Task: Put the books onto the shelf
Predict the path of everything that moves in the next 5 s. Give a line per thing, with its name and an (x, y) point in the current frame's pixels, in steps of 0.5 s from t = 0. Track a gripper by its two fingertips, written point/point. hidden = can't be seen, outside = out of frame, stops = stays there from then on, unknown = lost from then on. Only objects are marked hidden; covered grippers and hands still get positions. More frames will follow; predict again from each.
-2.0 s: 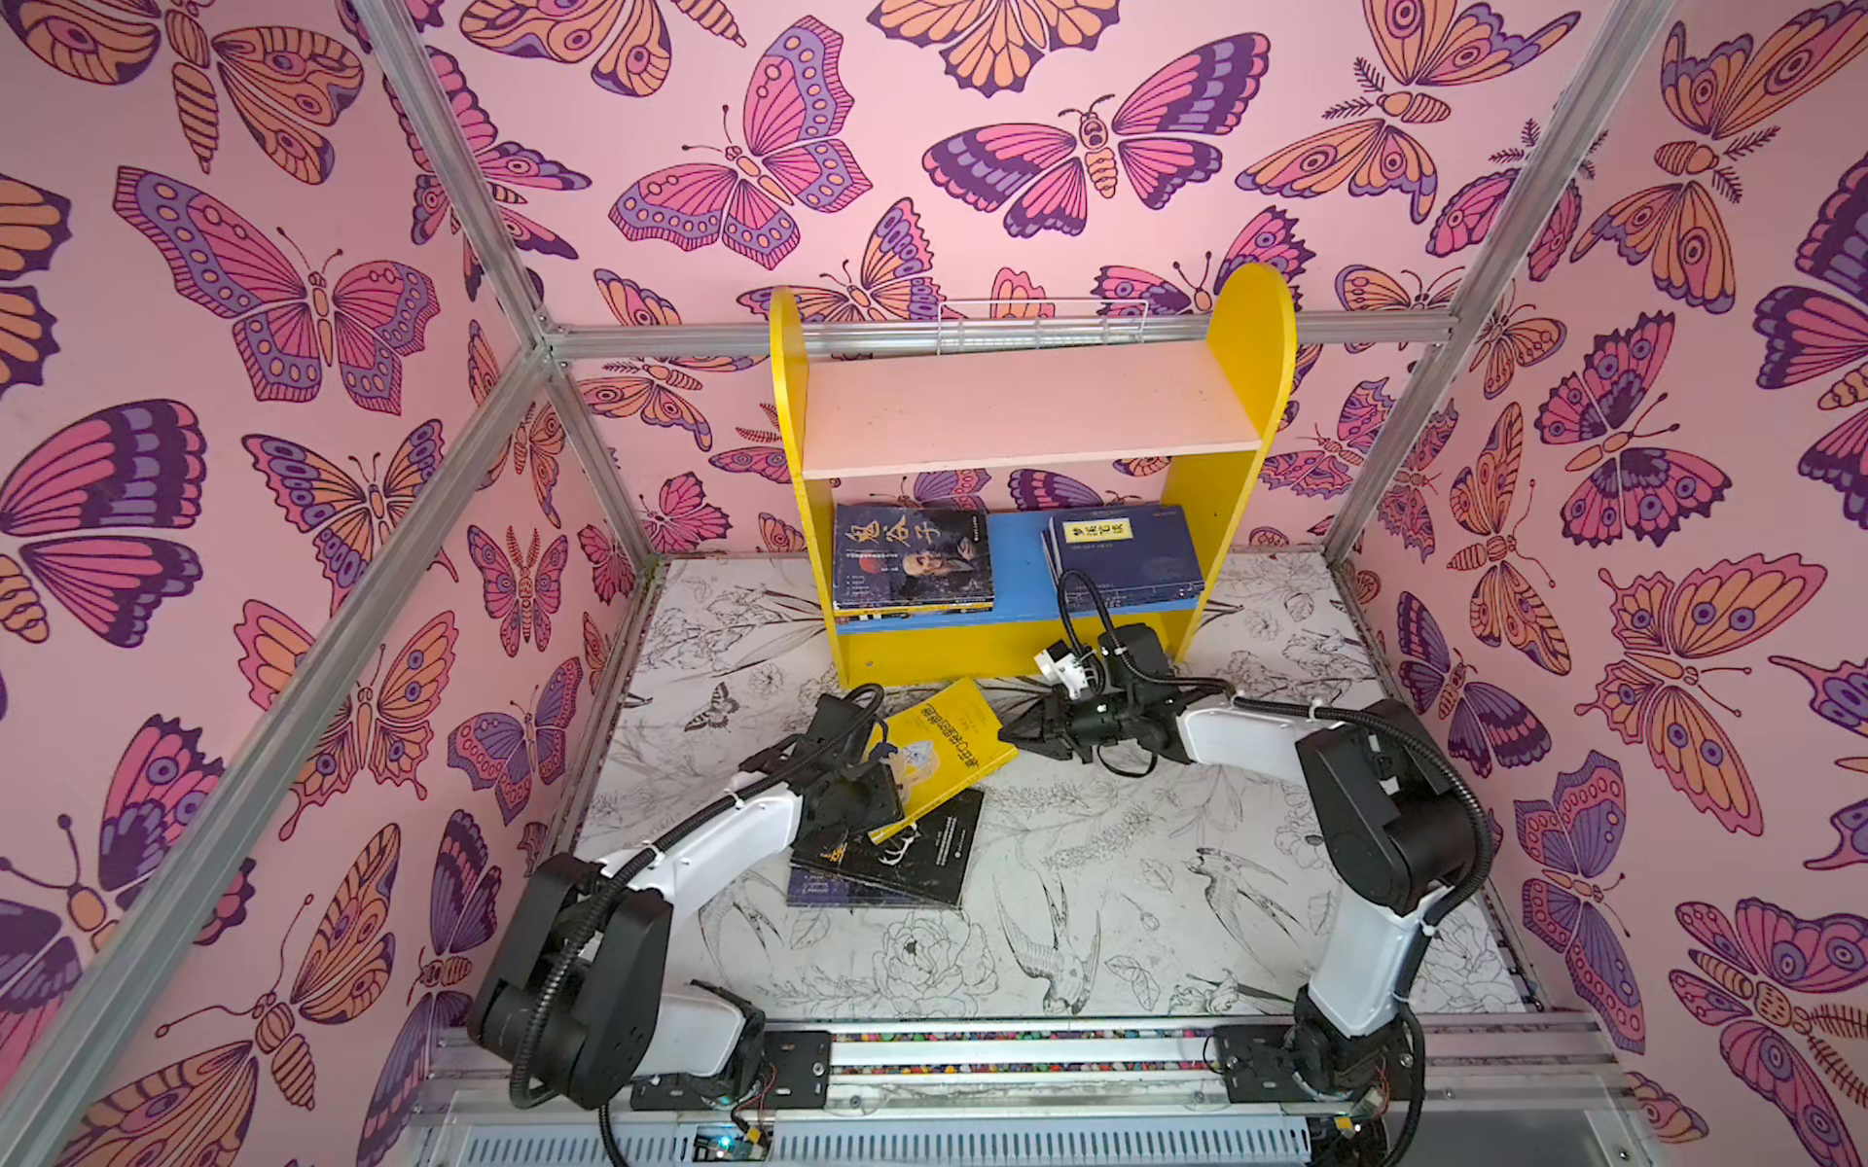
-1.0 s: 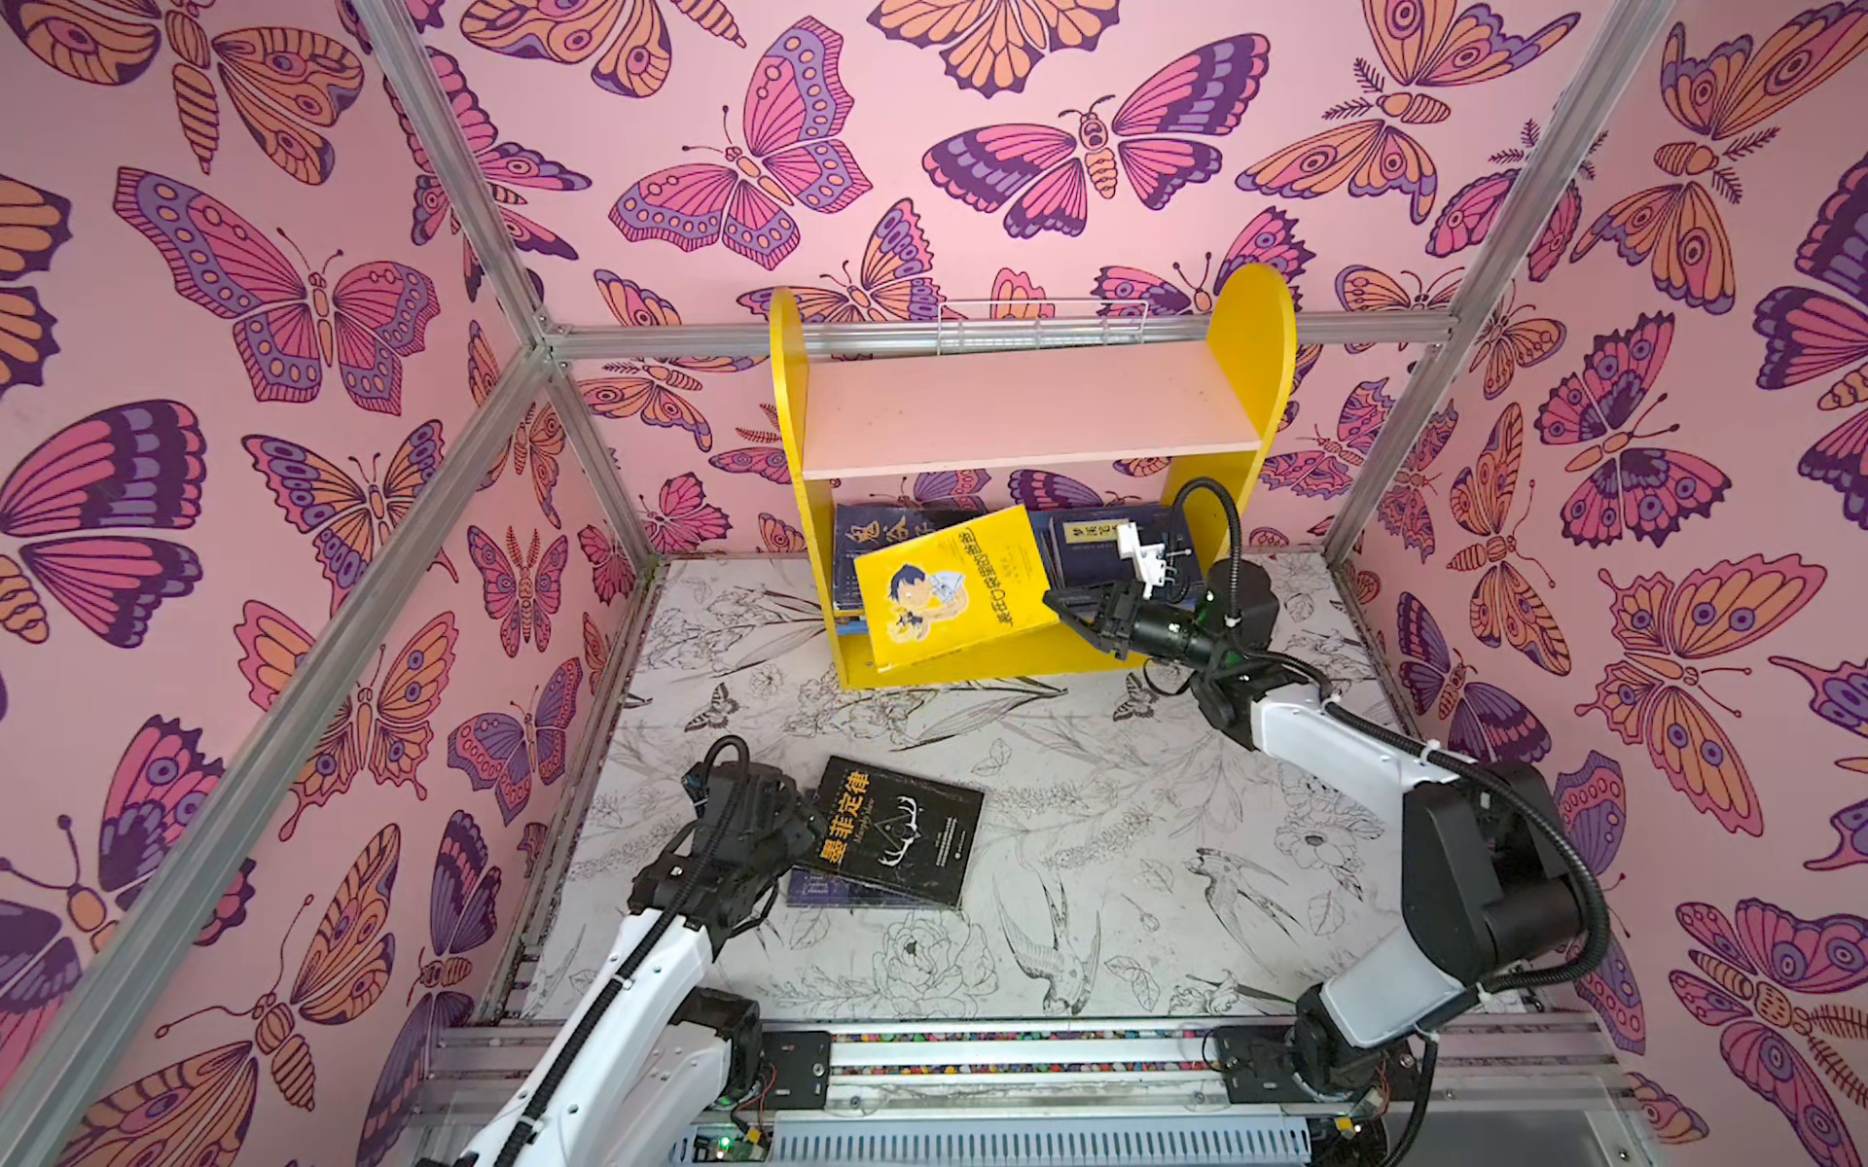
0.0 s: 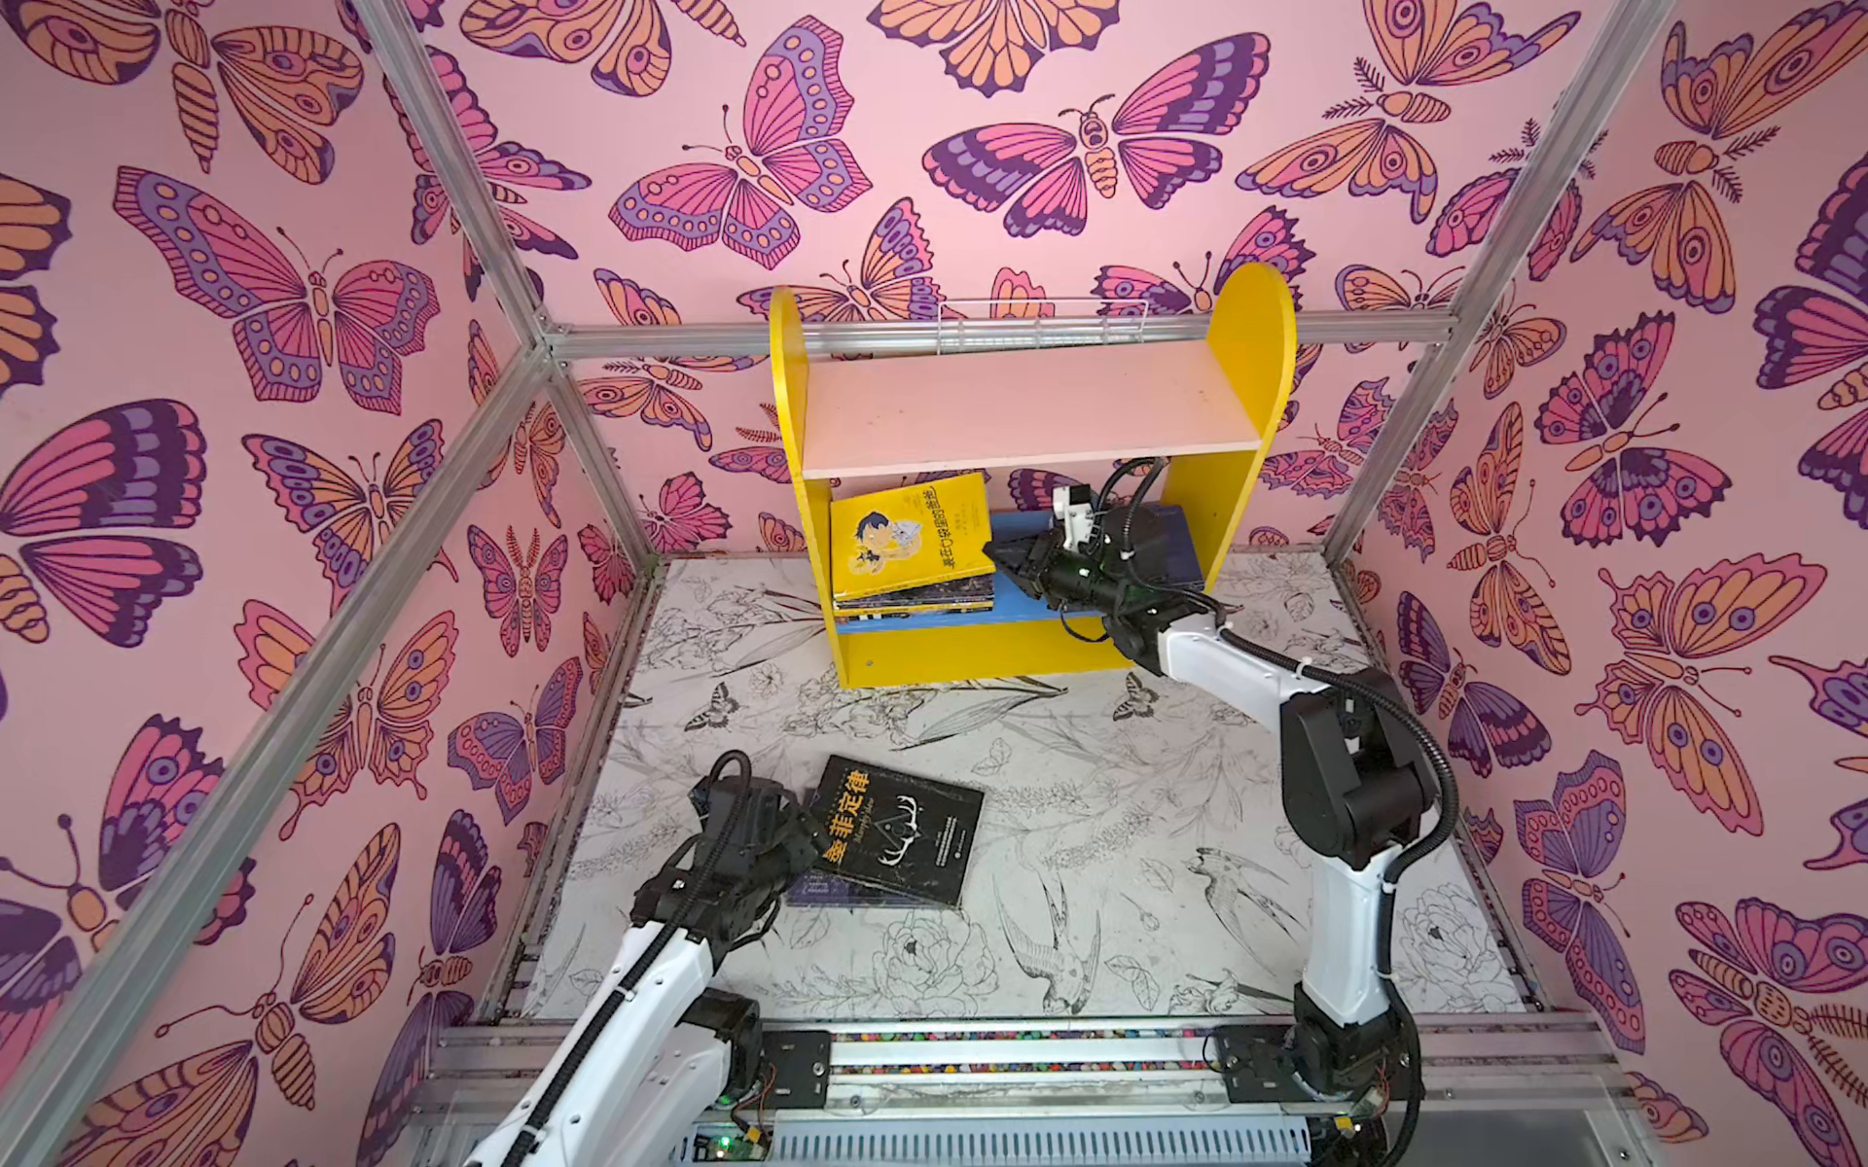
black book with orange title: (893, 829) (893, 829) (893, 829) (893, 829) (894, 829) (903, 826) (918, 811) (924, 784) (932, 779) stops
purple illustrated book: (876, 849) (876, 849) (876, 849) (876, 849) (876, 849) (881, 846) (905, 830) (919, 809) (926, 805) stops
left gripper: (823, 831)/(817, 852) (823, 831)/(817, 852) (825, 831)/(818, 851) (827, 829)/(820, 850) (829, 829)/(821, 850) (837, 831)/(828, 854) (862, 828)/(853, 851) (881, 824)/(872, 844) (891, 817)/(882, 840) stops
right gripper: (984, 546)/(986, 557) (981, 554)/(984, 566) (985, 566)/(988, 579) (992, 583)/(995, 599) (981, 676)/(991, 700) (981, 810)/(984, 836) (982, 785)/(987, 809) (988, 744)/(991, 767) stops

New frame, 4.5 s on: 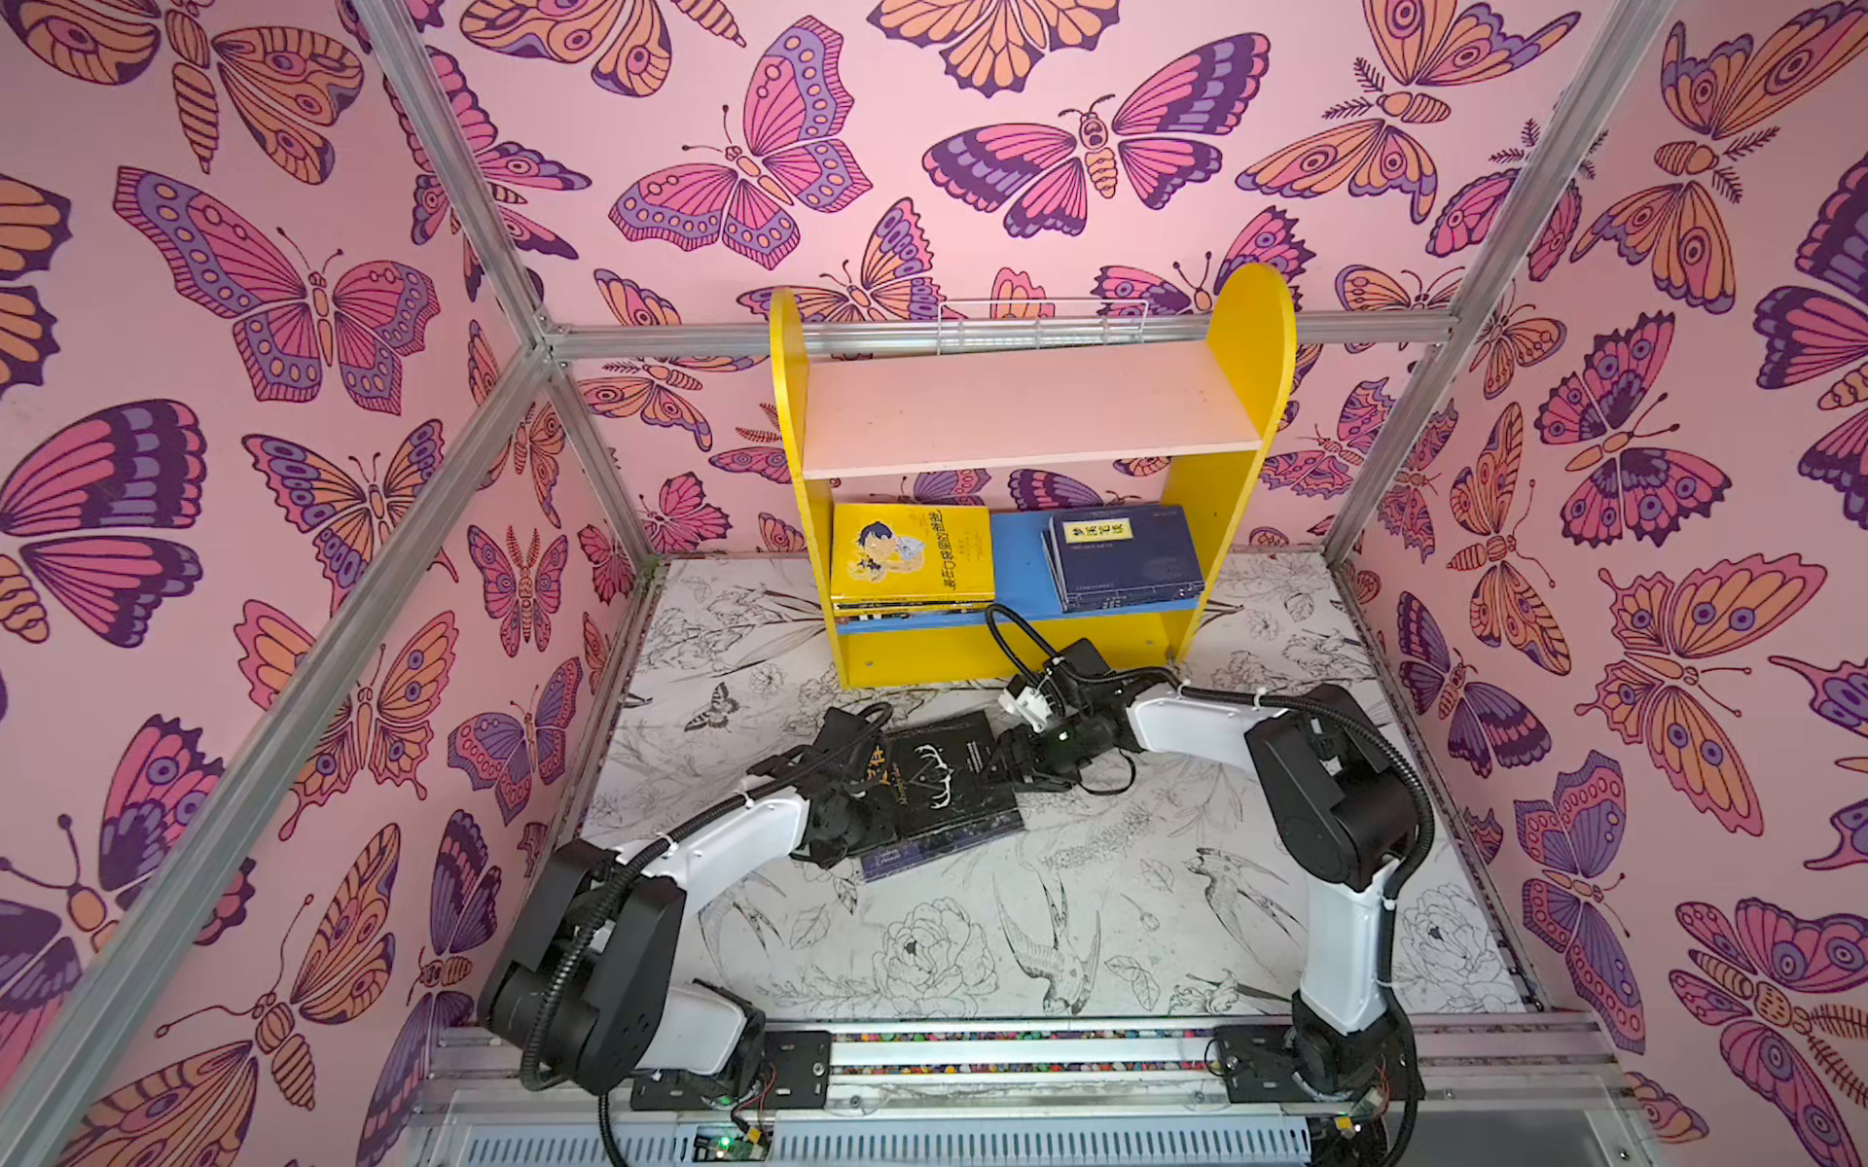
black book with orange title: (940, 773) (940, 773) (940, 773) (946, 772) (952, 770) (953, 769) (964, 764) (968, 757) (963, 730) (954, 695) (942, 613)
left gripper: (899, 811)/(890, 834) (899, 811)/(890, 834) (899, 811)/(890, 834) (904, 810)/(895, 833) (908, 808)/(899, 831) (910, 808)/(902, 831) (929, 805)/(920, 828) (935, 801)/(927, 824) (907, 795)/(899, 820) (866, 789)/(860, 815) (847, 797)/(844, 823)
right gripper: (989, 750)/(1001, 776) (989, 750)/(1001, 776) (989, 750)/(1001, 776) (1003, 750)/(1010, 776) (1016, 750)/(1019, 776) (1018, 750)/(1021, 776) (1032, 751)/(1035, 776) (1042, 736)/(1045, 758) (1043, 710)/(1046, 729) (1040, 679)/(1043, 697) (1027, 613)/(1032, 630)

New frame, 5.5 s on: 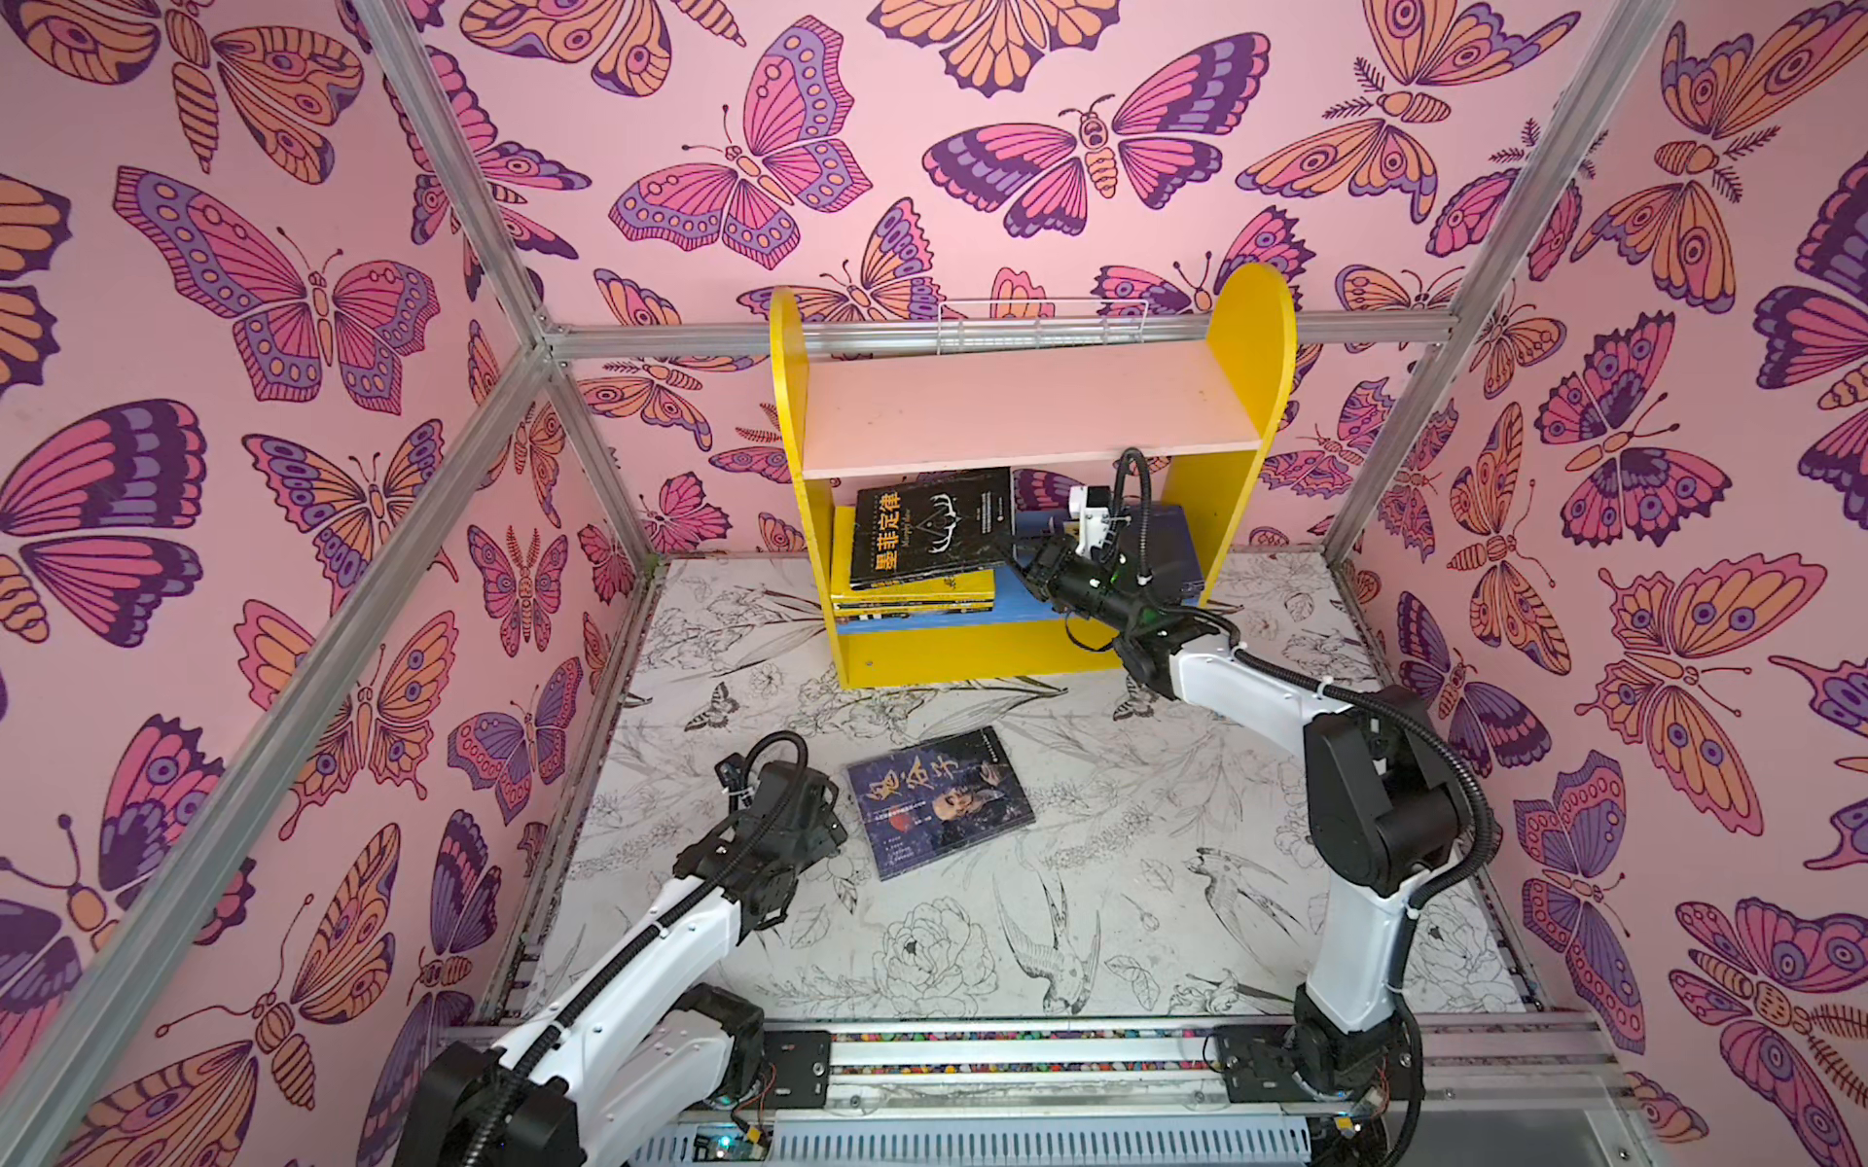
left gripper: (838, 814)/(841, 840) (838, 816)/(841, 843) (838, 819)/(843, 845) (840, 822)/(846, 848) (841, 823)/(846, 849) (841, 823)/(849, 849) (845, 820)/(854, 846) (849, 817)/(858, 843) (850, 817)/(859, 843) (857, 814)/(865, 839) (882, 797)/(884, 821)
right gripper: (1004, 546)/(1010, 563) (987, 550)/(990, 566) (984, 556)/(986, 571) (981, 557)/(984, 572) (976, 560)/(981, 574) (989, 560)/(992, 582) (962, 588)/(969, 610) (923, 609)/(935, 630) (897, 604)/(910, 624) (936, 696)/(950, 715) (988, 751)/(988, 776)

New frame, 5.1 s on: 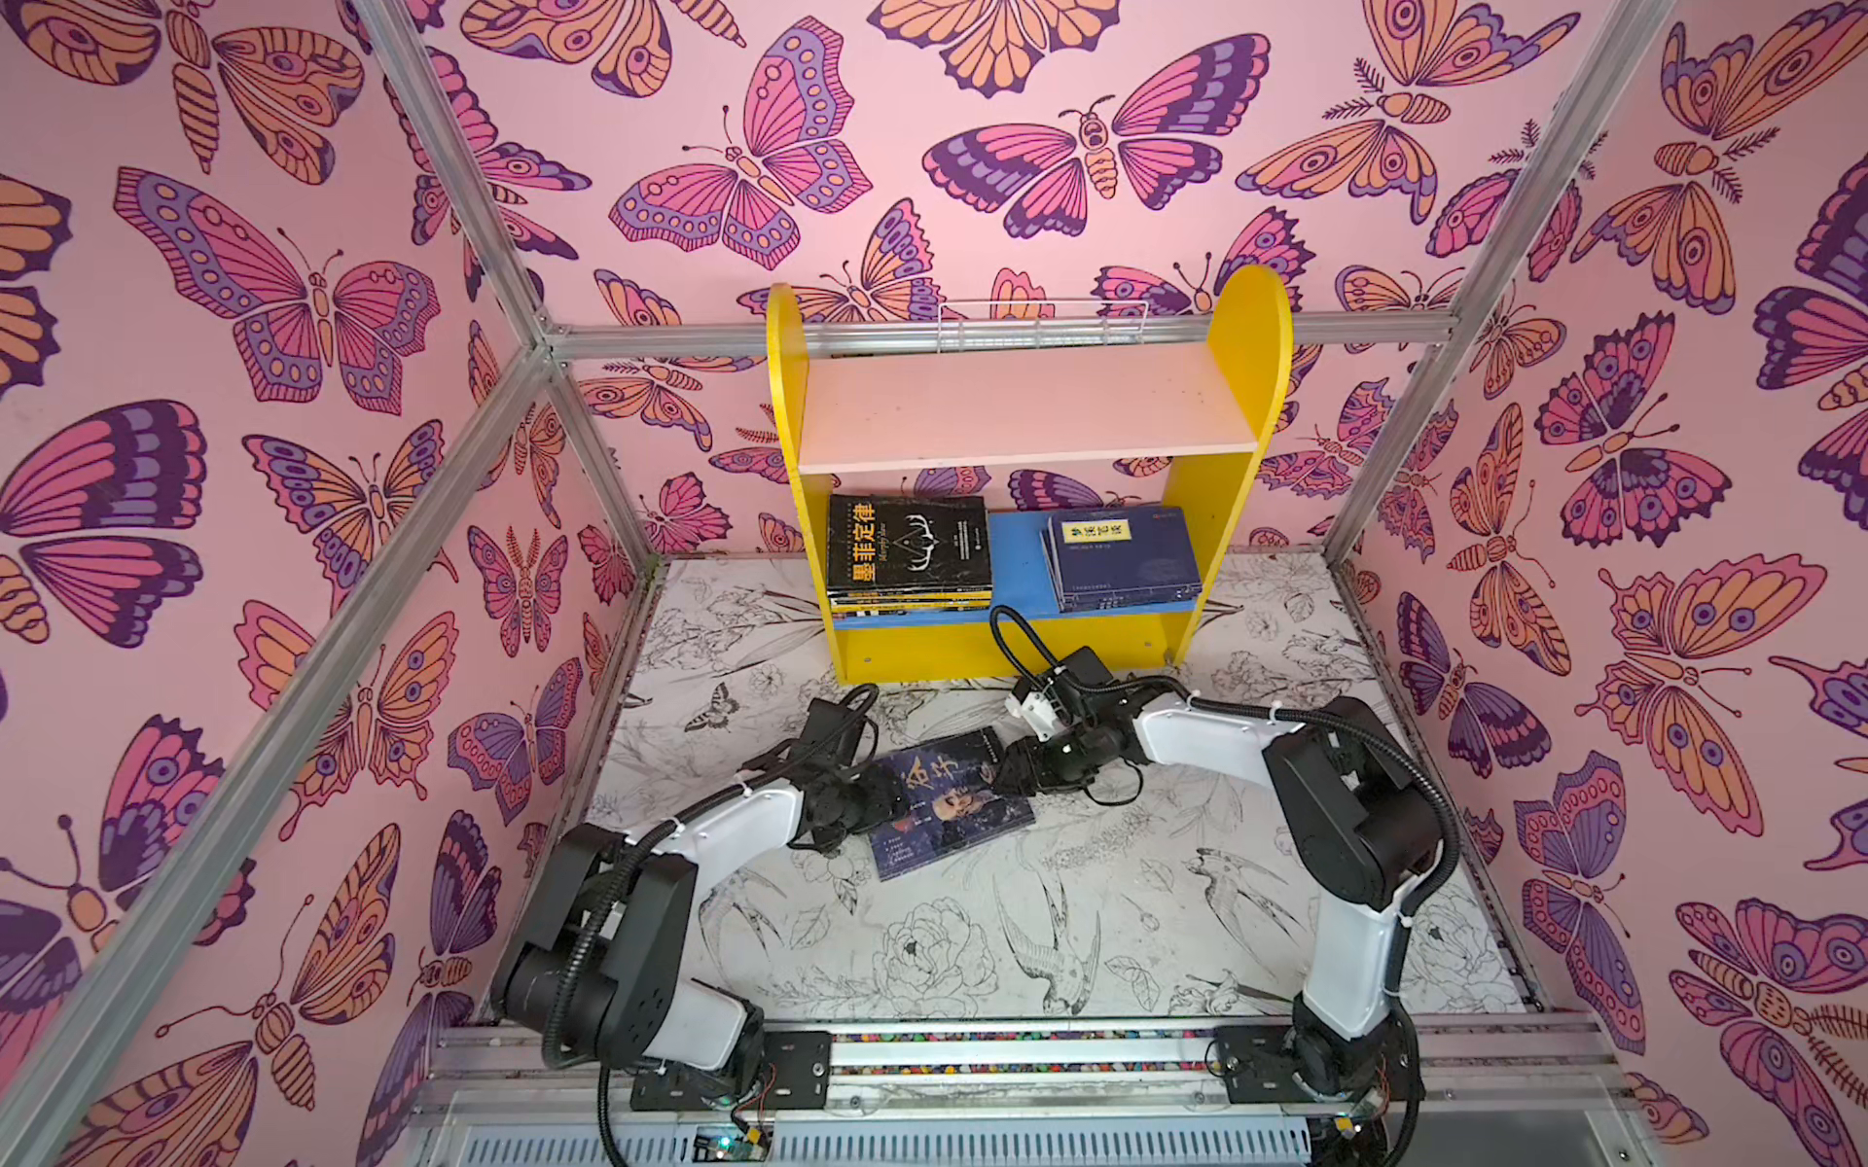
purple illustrated book: (943, 802) (954, 799) (969, 770) (960, 750) (958, 741) (962, 735) (957, 723) (954, 714) (958, 705) (964, 637) (960, 552)
left gripper: (887, 794)/(887, 817) (902, 794)/(902, 817) (916, 782)/(911, 802) (919, 767)/(908, 791) (917, 761)/(905, 785) (919, 757)/(907, 781) (914, 752)/(902, 775) (911, 746)/(897, 771) (902, 735)/(891, 768) (866, 744)/(866, 778) (829, 763)/(841, 793)
right gripper: (998, 761)/(995, 788) (1001, 750)/(995, 782) (1019, 721)/(1024, 747) (1022, 712)/(1024, 735) (1033, 708)/(1039, 729) (1035, 698)/(1041, 719) (1034, 692)/(1040, 713) (1029, 690)/(1037, 708) (1038, 681)/(1045, 699) (1034, 628)/(1042, 646) (1011, 562)/(1020, 580)

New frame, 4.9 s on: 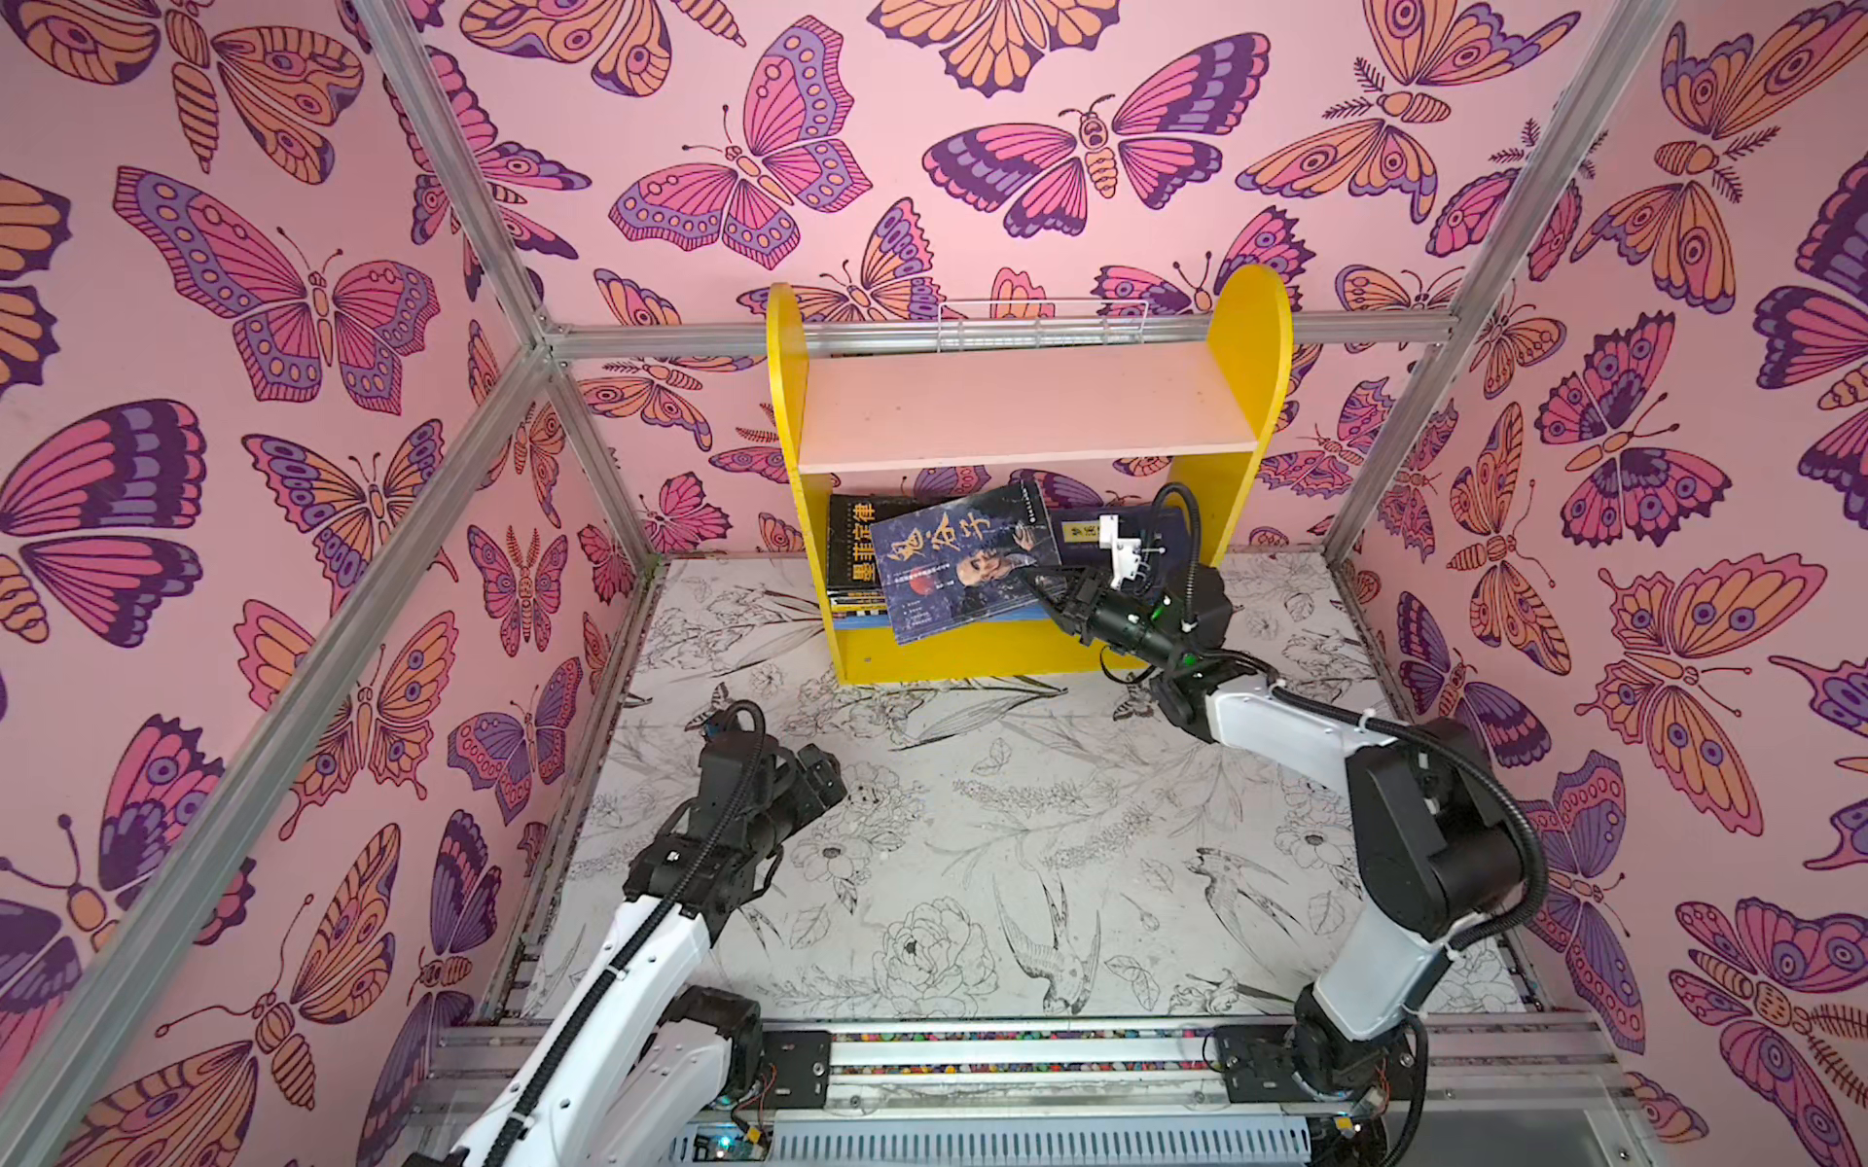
purple illustrated book: (969, 560) (933, 530) (909, 528) (908, 533) (910, 534) (921, 546) (912, 553) (909, 553) (909, 545) stops
left gripper: (829, 761)/(841, 791) (829, 767)/(843, 799) (832, 770)/(846, 802) (834, 770)/(849, 805) (835, 770)/(849, 805) (839, 763)/(853, 797) (872, 708)/(877, 738) (893, 634)/(900, 663) (887, 610)/(898, 639) stops
right gripper: (1022, 569)/(1030, 586) (983, 542)/(992, 562) (956, 537)/(965, 557) (938, 537)/(946, 557) (934, 537)/(943, 557) (952, 541)/(960, 561) (952, 547)/(960, 570) (950, 553)/(959, 577) (954, 559)/(962, 584) (961, 566)/(970, 593) (967, 568)/(975, 594)

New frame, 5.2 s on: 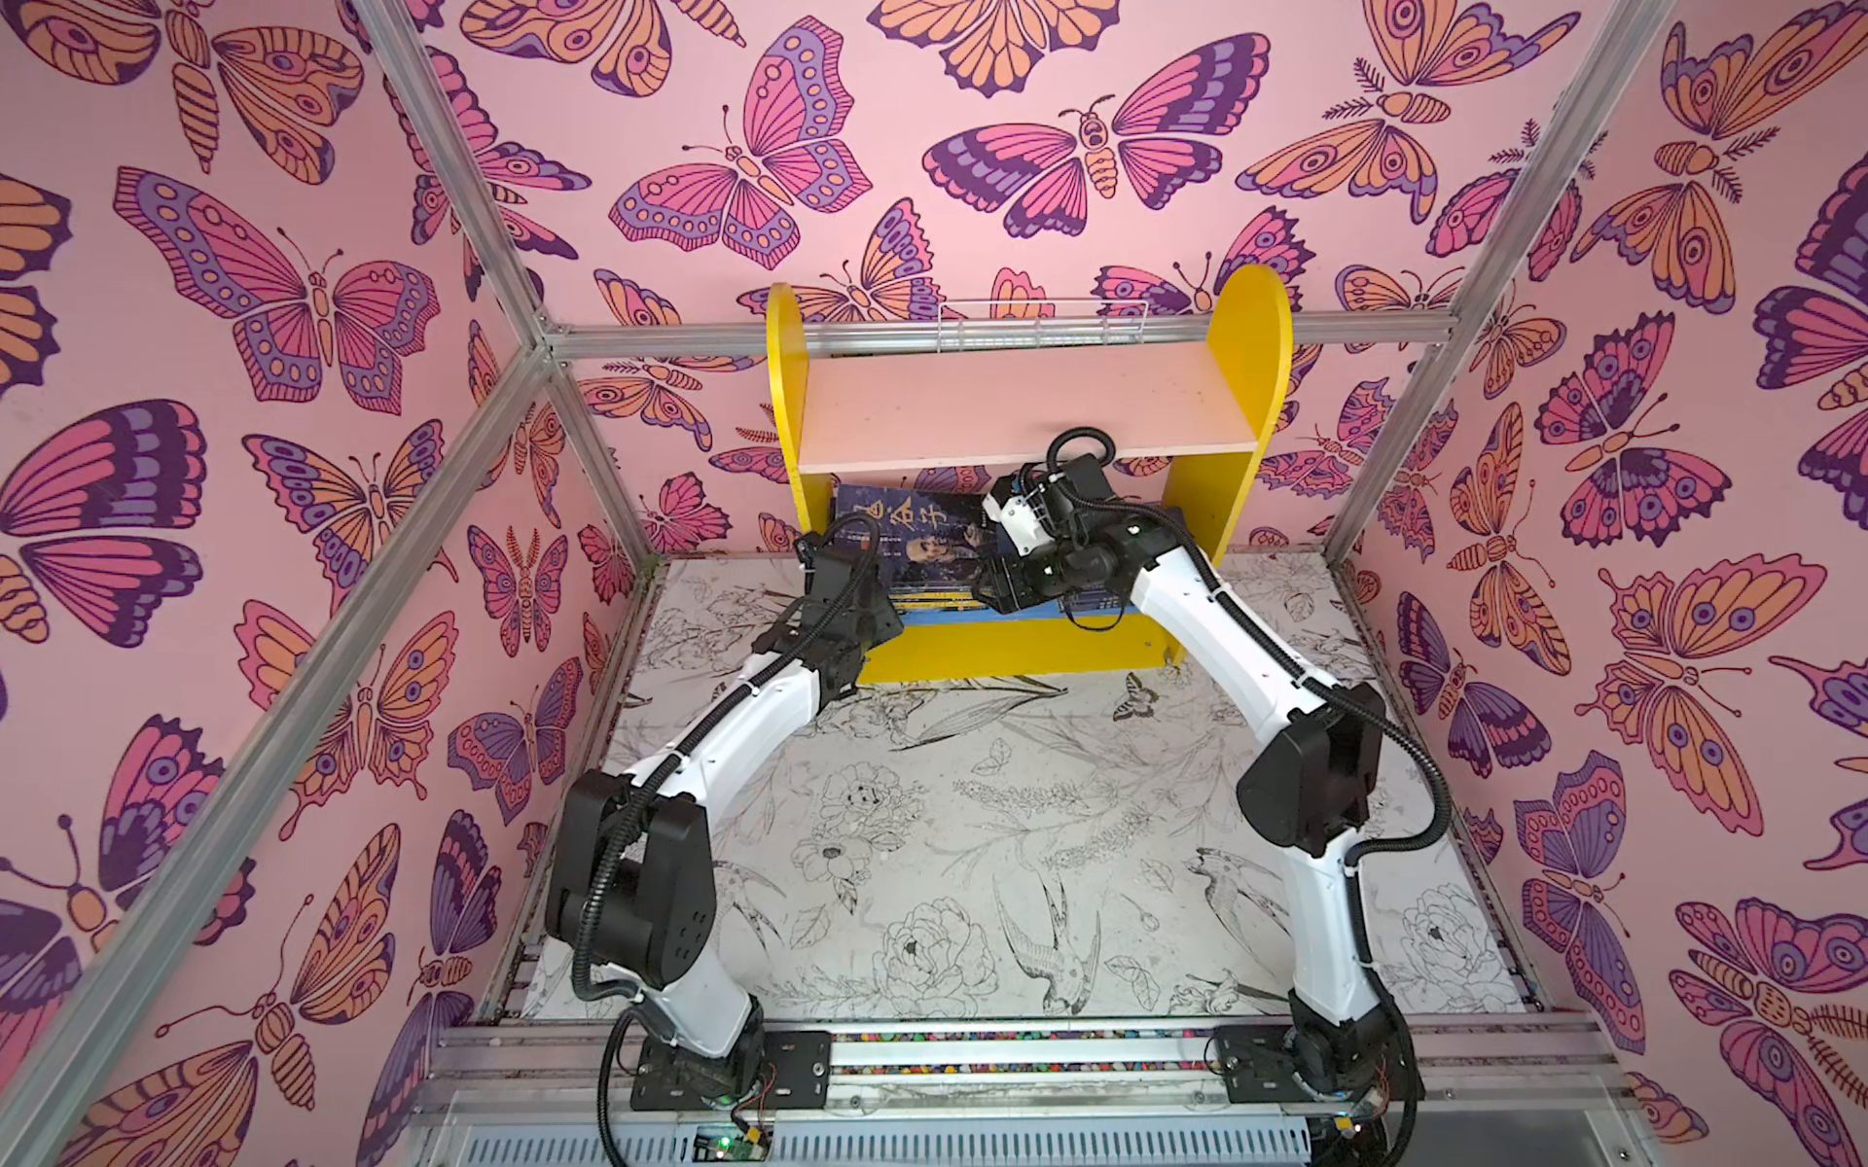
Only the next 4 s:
left gripper: (882, 598)/(896, 627) (883, 596)/(897, 625) (878, 598)/(893, 628) (835, 631)/(851, 665) (679, 749)/(671, 774) (668, 755)/(656, 774) (663, 752)/(654, 772) (651, 761)/(642, 784) (650, 764)/(641, 788)
right gripper: (969, 569)/(978, 595) (966, 568)/(975, 594) (966, 567)/(975, 593) (1012, 586)/(1026, 616) (1186, 699)/(1188, 731) (1228, 722)/(1225, 754) (1218, 714)/(1211, 748) stops

